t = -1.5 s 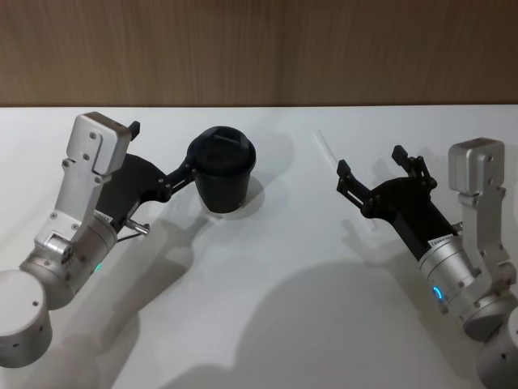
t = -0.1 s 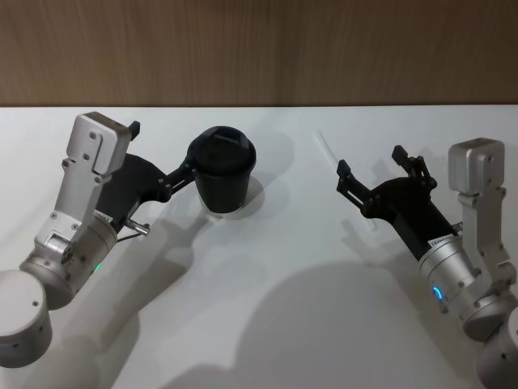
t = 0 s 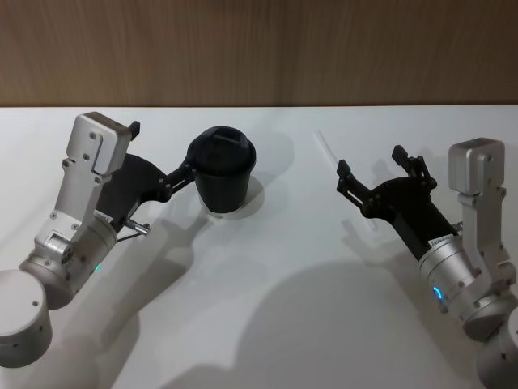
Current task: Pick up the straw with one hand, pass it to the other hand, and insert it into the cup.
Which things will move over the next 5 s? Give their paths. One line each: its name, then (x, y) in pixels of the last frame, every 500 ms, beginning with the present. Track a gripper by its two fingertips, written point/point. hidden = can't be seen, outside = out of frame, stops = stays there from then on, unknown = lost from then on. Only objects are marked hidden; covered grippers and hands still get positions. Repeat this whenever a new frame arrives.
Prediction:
translucent white straw: (346, 180) (346, 180) (346, 180) (346, 180) (346, 180) (346, 180) (346, 180) (346, 180) (346, 180) (343, 179) (340, 163)
robot's right gripper: (343, 164)/(397, 149) (343, 164)/(397, 149) (350, 166)/(402, 149) (347, 182)/(394, 165) (344, 192)/(389, 175) (345, 196)/(390, 181) (343, 200)/(388, 185) (341, 202)/(384, 187) (349, 202)/(374, 193) (360, 204)/(365, 202) (362, 203)/(364, 202)

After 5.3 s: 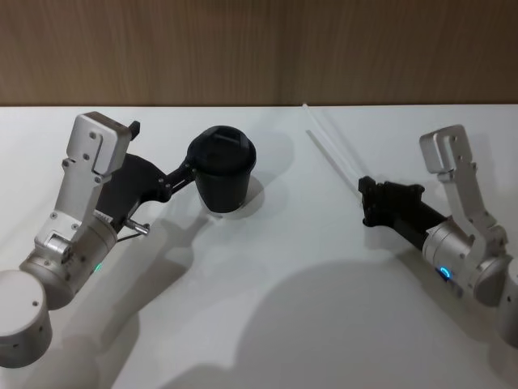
translucent white straw: (339, 152) (321, 98) (291, 61) (249, 54) (214, 47) (198, 42) (192, 39) stops
robot's left gripper: (137, 124)/(191, 152) (137, 124)/(191, 152) (137, 124)/(191, 152) (137, 124)/(191, 152) (137, 124)/(191, 152) (139, 115)/(194, 142) (130, 84)/(187, 109) (109, 52)/(161, 74) (107, 41)/(148, 53) (121, 32)/(149, 34) (134, 11)/(155, 8)
robot's right gripper: (363, 181)/(365, 180) (355, 136)/(357, 135) (328, 106)/(330, 104) (292, 94)/(293, 93) (253, 86)/(254, 84) (238, 78)/(239, 76) (234, 76)/(235, 74) stops

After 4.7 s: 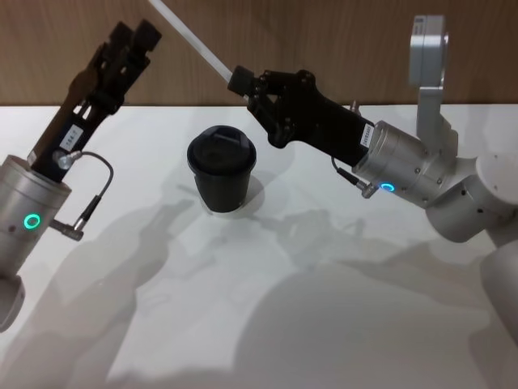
translucent white straw: (191, 39) (191, 39) (191, 39) (191, 39) (191, 39) (191, 39) (191, 41) (186, 48) (175, 58) (169, 68) (171, 73)
robot's left gripper: (127, 24)/(151, 24) (139, 5)/(159, 1) outside outside outside outside outside outside outside/(160, 0) (161, 23)/(164, 24) (166, 38)/(168, 38)
robot's right gripper: (232, 74)/(233, 73) (232, 75)/(233, 73) (232, 74)/(233, 73) (232, 75)/(233, 73) (232, 74)/(233, 73) (232, 75)/(233, 72) (222, 81)/(234, 61) (215, 93)/(240, 51) stops

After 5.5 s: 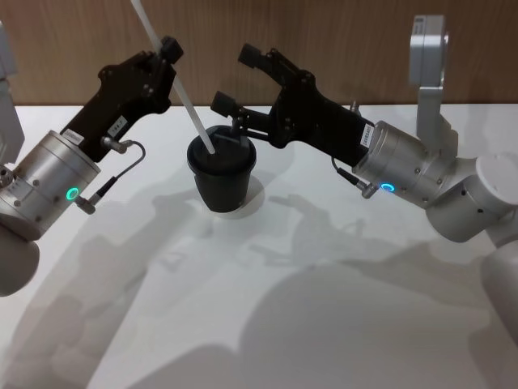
translucent white straw: (173, 76) (176, 78) (179, 80) (189, 111) (199, 141) (202, 148) stops
robot's left gripper: (172, 42)/(174, 42) (177, 48)/(179, 49) (182, 55)/(184, 56) (192, 65)/(202, 68) (182, 68)/(211, 77) (157, 76)/(198, 90) (150, 89)/(187, 106) (145, 104)/(181, 124) (139, 112)/(175, 133) stops
robot's right gripper: (214, 96)/(242, 49) (214, 96)/(242, 49) (214, 96)/(242, 49) (214, 96)/(242, 49) (214, 96)/(242, 49) (219, 105)/(249, 61) (234, 122)/(266, 83) (241, 128)/(273, 91) (238, 125)/(270, 87) stops

